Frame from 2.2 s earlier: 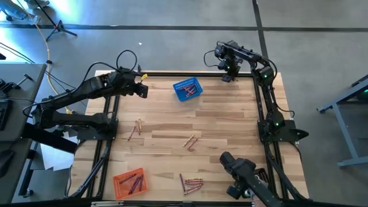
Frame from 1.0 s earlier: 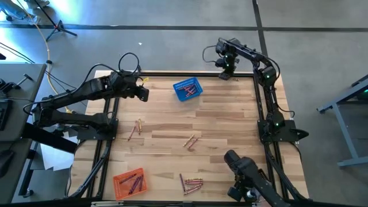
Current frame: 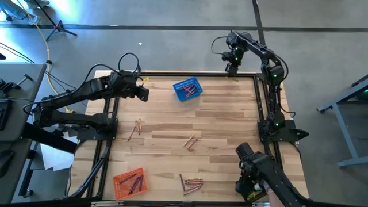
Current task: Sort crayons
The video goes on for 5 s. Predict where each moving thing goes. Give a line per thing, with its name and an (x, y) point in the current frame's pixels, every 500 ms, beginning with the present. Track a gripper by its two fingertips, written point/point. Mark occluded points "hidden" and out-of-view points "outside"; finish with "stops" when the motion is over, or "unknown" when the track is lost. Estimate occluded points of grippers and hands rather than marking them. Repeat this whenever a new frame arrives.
yellow crayon: (233, 79) (233, 79) (233, 79) hidden hidden hidden hidden (228, 85) stops
robot's right gripper: (231, 74)/(232, 72) (232, 80)/(233, 77) (235, 79)/(238, 76) (237, 83)/(239, 80) (235, 82)/(238, 79) (234, 84)/(236, 81) (234, 85)/(235, 83) (234, 84)/(235, 82) (230, 88)/(232, 85) (224, 86)/(226, 83) (224, 88)/(226, 86)

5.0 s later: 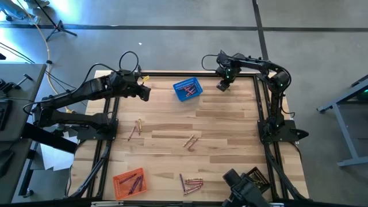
yellow crayon: (225, 86) (226, 87) hidden hidden hidden hidden (247, 185) stops
robot's left gripper: (148, 88)/(150, 89) (148, 88)/(150, 89) (148, 89)/(151, 90) (147, 91)/(149, 93) (146, 91)/(149, 93) (146, 91)/(148, 94) (146, 91)/(148, 94) (148, 100)/(150, 102) (144, 114)/(146, 116) (143, 123)/(144, 125) (142, 127)/(143, 129)
robot's right gripper: (224, 88)/(226, 86) (226, 88)/(226, 88) (229, 85)/(230, 85) (225, 100)/(226, 99) (244, 137)/(244, 137) (252, 179)/(252, 178) (254, 186)/(256, 183) (235, 175)/(237, 172) (210, 153)/(210, 150) (197, 142)/(196, 138) (195, 137)/(193, 134)

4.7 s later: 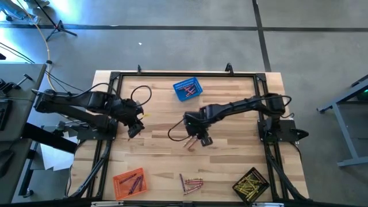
yellow crayon: (189, 140) (189, 140) (189, 140) (190, 135) (191, 130) (199, 135) (217, 154) (235, 173) (247, 185) stops
robot's left gripper: (143, 125)/(144, 128) (142, 127)/(143, 129) (142, 127)/(143, 129) (142, 126)/(143, 129) (143, 124)/(144, 127) (143, 124)/(144, 127) (143, 119)/(145, 122) (144, 115)/(146, 118) (144, 115)/(146, 117) (133, 121)/(135, 123) (126, 126)/(128, 128)
robot's right gripper: (198, 138)/(196, 135) (193, 137)/(191, 134) (191, 138)/(189, 135) (190, 138)/(189, 136) (187, 130)/(187, 130) (207, 130)/(207, 130) (228, 147)/(228, 147) (250, 179)/(250, 179) (258, 185)/(259, 184) (243, 185)/(245, 182) (221, 160)/(222, 157)

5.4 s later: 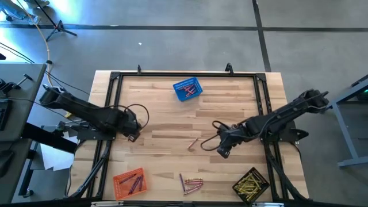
pink crayon: (132, 133) (132, 133) hidden hidden hidden (169, 95) hidden hidden hidden (181, 93) (181, 93)
robot's left gripper: (126, 128)/(129, 131) (129, 132)/(133, 135) (128, 134)/(132, 137) (129, 136)/(132, 138) (129, 135)/(129, 135) (151, 118)/(151, 118) (180, 86)/(180, 86) (183, 87)/(185, 88) (182, 125)/(183, 125) (150, 136)/(153, 137) (142, 131)/(144, 131)
robot's right gripper: (219, 147)/(221, 144) (218, 143)/(220, 139) (219, 143)/(220, 140) (219, 143)/(220, 140) (220, 143)/(221, 139) (219, 135)/(220, 132) (212, 121)/(214, 119) (209, 119)/(211, 116) stops

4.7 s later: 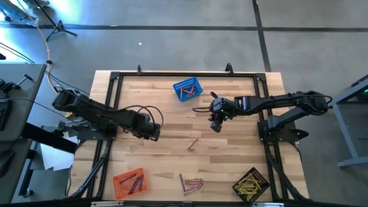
pink crayon: hidden hidden hidden hidden hidden (170, 96) (183, 81) (188, 89) stops
yellow crayon: hidden hidden hidden hidden hidden (154, 122) (159, 119) (163, 117) (167, 116) (169, 114) hidden
robot's left gripper: (145, 135)/(147, 136) (139, 130)/(142, 131) (139, 129)/(141, 129) (137, 130)/(140, 131) (138, 129)/(139, 129) (166, 103)/(167, 103) (183, 87)/(184, 87) (185, 86)/(188, 87) (169, 108)/(172, 110) (168, 111)/(171, 112) (170, 113)/(173, 114)
robot's right gripper: (209, 119)/(211, 116) (208, 119)/(209, 115) (208, 119)/(209, 115) (208, 119)/(209, 115) (208, 119)/(209, 116) (208, 119)/(209, 116) (208, 115)/(210, 112) (210, 108)/(212, 105) (212, 109)/(214, 107) stops

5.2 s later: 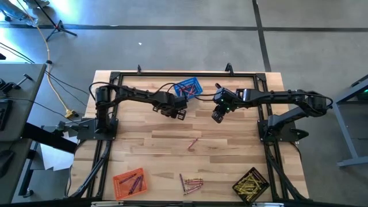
yellow crayon: hidden hidden hidden hidden (185, 99) (189, 95) (189, 95) (192, 95) (192, 94) (218, 113) (241, 137)
robot's left gripper: (170, 114)/(172, 115) (168, 116)/(171, 117) (170, 118)/(170, 118) (178, 115)/(178, 115) (184, 104)/(184, 104) (188, 102)/(188, 102) (190, 100)/(190, 100) (196, 102)/(196, 102) (195, 101)/(195, 101) (192, 101)/(194, 102) (188, 105)/(190, 106)
robot's right gripper: (214, 111)/(216, 108) (214, 111)/(216, 108) (215, 113)/(217, 110) (205, 108)/(207, 106) (192, 96)/(194, 93) (193, 92)/(196, 90) (192, 93)/(194, 91) (192, 92)/(194, 90) (193, 91)/(193, 91) (211, 98)/(211, 98) (257, 146)/(257, 145)

